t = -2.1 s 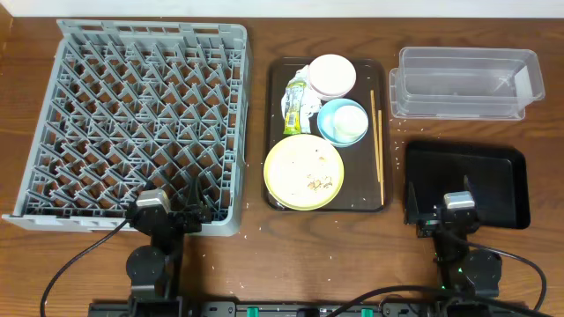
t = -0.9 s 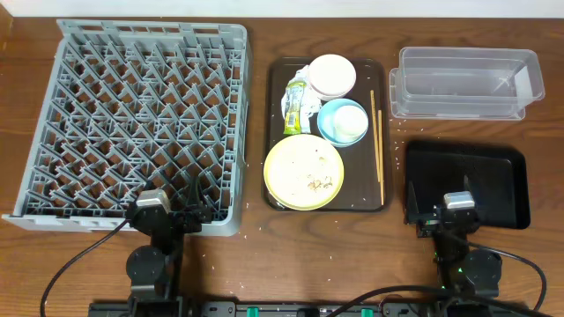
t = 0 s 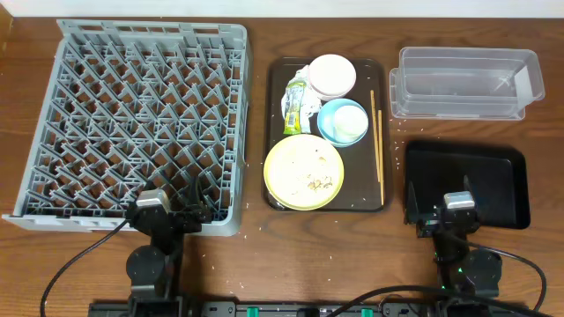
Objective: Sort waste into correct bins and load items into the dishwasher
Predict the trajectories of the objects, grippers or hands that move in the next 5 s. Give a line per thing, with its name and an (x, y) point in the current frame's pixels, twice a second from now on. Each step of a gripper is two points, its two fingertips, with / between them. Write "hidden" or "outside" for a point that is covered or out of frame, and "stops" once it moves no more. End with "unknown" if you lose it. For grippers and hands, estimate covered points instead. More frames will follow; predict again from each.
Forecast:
left gripper: (147, 180)/(196, 178) (147, 180)/(196, 178) (147, 180)/(196, 178) (145, 175)/(193, 172) (137, 167)/(189, 165) (115, 99)/(180, 99) (119, 37)/(183, 35) (93, 62)/(150, 58) (18, 99)/(67, 99) (11, 101)/(56, 100) (11, 101)/(56, 100)
right gripper: (411, 182)/(466, 176) (411, 182)/(466, 176) (411, 182)/(466, 176) (411, 182)/(466, 176) (411, 182)/(466, 176) (411, 182)/(466, 176) (411, 182)/(466, 176) (411, 182)/(466, 176) (411, 182)/(466, 176) (419, 172)/(480, 168) (515, 198)/(562, 231)

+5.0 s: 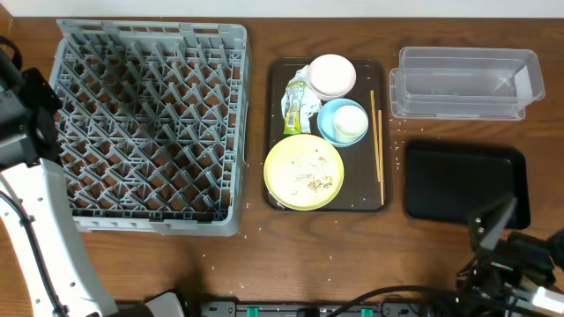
yellow-green snack wrapper: (293, 107) (293, 107) (293, 107) (293, 107) (293, 107) (293, 107) (293, 107) (293, 107) (293, 107) (326, 82) (434, 48)
right gripper: (515, 198)/(562, 231) (481, 91)/(530, 105) (379, 9)/(405, 2) (328, 31)/(361, 26) (275, 59)/(299, 47) (268, 68)/(293, 61) (278, 102)/(307, 93) (283, 116)/(307, 107) (289, 114)/(300, 109) (323, 85)/(330, 81) (426, 49)/(433, 44)

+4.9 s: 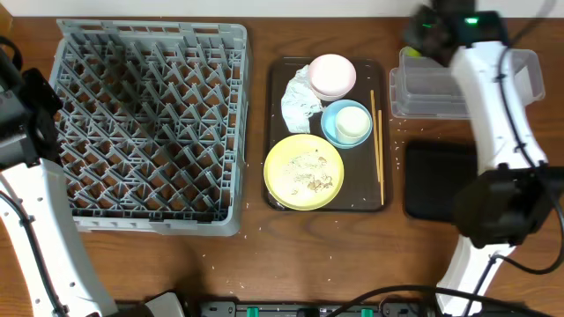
yellow-green snack wrapper: (426, 45) (464, 62) (482, 63) hidden hidden (462, 89) (462, 89) (462, 89) (462, 89) hidden (462, 89)
crumpled white napkin: (300, 100) (300, 100) (300, 100) (300, 100) (300, 100) (300, 100) (299, 100) (295, 97) (312, 65) (415, 39) (474, 70)
right gripper: (418, 46)/(425, 41) (457, 63)/(464, 59) (449, 58)/(458, 51) (388, 37)/(398, 26) (336, 43)/(351, 30) (298, 90)/(324, 79) (283, 116)/(308, 106) (288, 106)/(297, 102) (308, 67)/(315, 62) (410, 36)/(417, 29) (471, 60)/(480, 46)

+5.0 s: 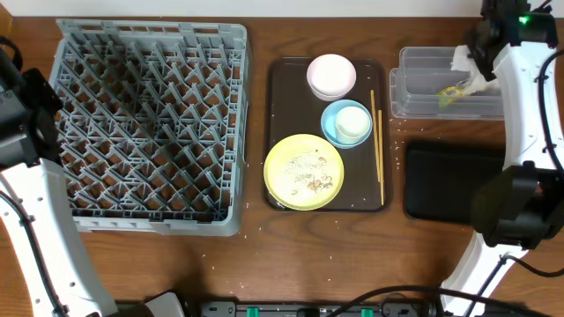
crumpled white napkin: (474, 70) (463, 98) stops
left gripper: (11, 101)/(56, 100) (11, 101)/(56, 100) (11, 101)/(56, 100) (11, 101)/(56, 100) (11, 101)/(56, 100) (21, 94)/(64, 97) (79, 56)/(110, 76) (167, 21)/(192, 32) (207, 9)/(231, 16) (261, 42)/(280, 56) (308, 62)/(333, 69)
right gripper: (471, 60)/(480, 46) (467, 40)/(471, 18) (392, 9)/(400, 1) (413, 6)/(423, 0) (441, 4)/(451, 0) outside outside (509, 12)/(520, 3) (504, 16)/(518, 5) stops

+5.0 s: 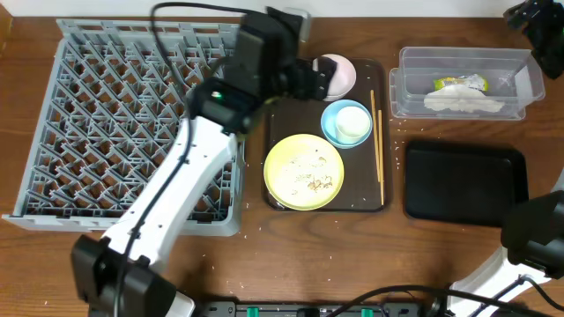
left gripper: (308, 62)/(333, 69) (319, 69)/(352, 81) (335, 92)/(373, 107) (341, 113)/(377, 130) (339, 120)/(374, 138) (337, 122)/(369, 141) (336, 125)/(365, 145) (335, 125)/(361, 147) (336, 122)/(364, 141) (329, 112)/(357, 130) (311, 81)/(342, 95)

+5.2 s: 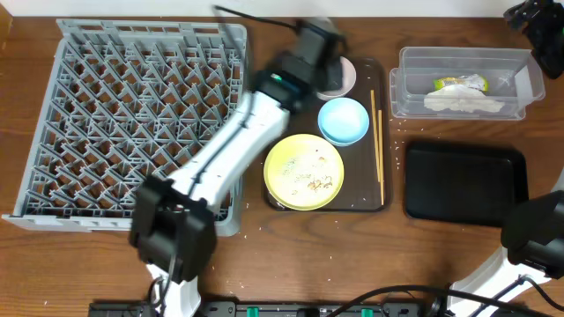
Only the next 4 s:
white cup: hidden (227, 50) (208, 56) (201, 66) (201, 74) hidden hidden hidden hidden
left gripper: (304, 69)/(336, 81) (219, 33)/(220, 65) (183, 49)/(180, 82) (171, 57)/(163, 92) (192, 56)/(184, 94) (211, 56)/(219, 87) (196, 63)/(220, 80) stops

